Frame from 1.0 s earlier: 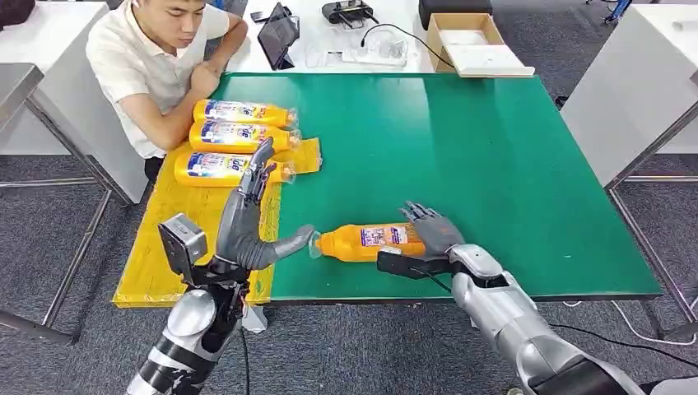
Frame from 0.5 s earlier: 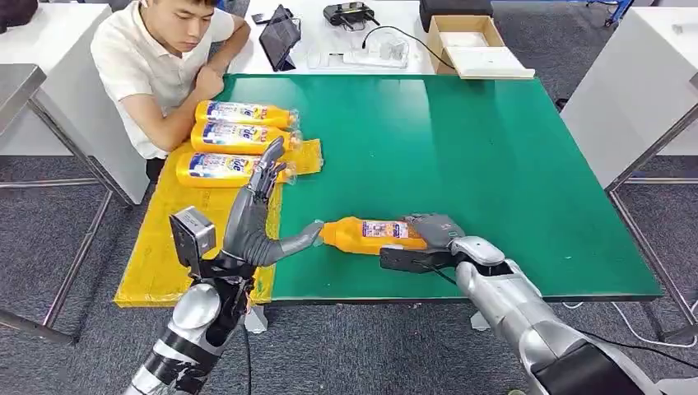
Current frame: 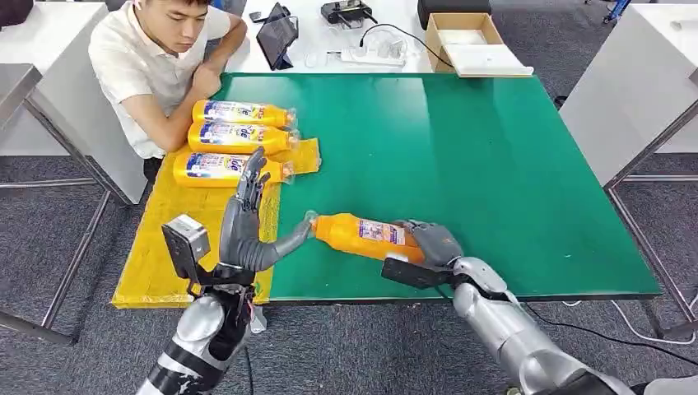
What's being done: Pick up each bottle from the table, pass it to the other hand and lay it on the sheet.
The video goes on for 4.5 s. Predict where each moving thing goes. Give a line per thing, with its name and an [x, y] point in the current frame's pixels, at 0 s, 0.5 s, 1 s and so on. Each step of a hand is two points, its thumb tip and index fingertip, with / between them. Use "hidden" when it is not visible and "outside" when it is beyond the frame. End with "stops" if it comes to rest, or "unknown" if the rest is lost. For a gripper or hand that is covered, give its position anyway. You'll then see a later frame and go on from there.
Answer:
orange detergent bottle: [369, 237] [369, 218] [332, 229] [278, 259] [265, 256] [253, 252] [240, 250] [234, 244] [232, 237] [231, 229]
left robot hand: [309, 223]/[262, 148] [309, 266]/[267, 193] [318, 291]/[273, 221] [322, 291]/[289, 212] [311, 284]/[289, 223] [300, 279]/[278, 225] [288, 275]/[267, 223] [274, 268]/[258, 219] [258, 261]/[251, 213] [242, 253]/[245, 207]
right robot hand: [389, 259]/[397, 223] [378, 255]/[402, 208] [347, 272]/[367, 214] [315, 304]/[313, 236] [296, 319]/[296, 234] [303, 337]/[300, 247] [316, 356]/[306, 265] [332, 352]/[327, 263] [351, 332]/[358, 247] [371, 312]/[389, 231]

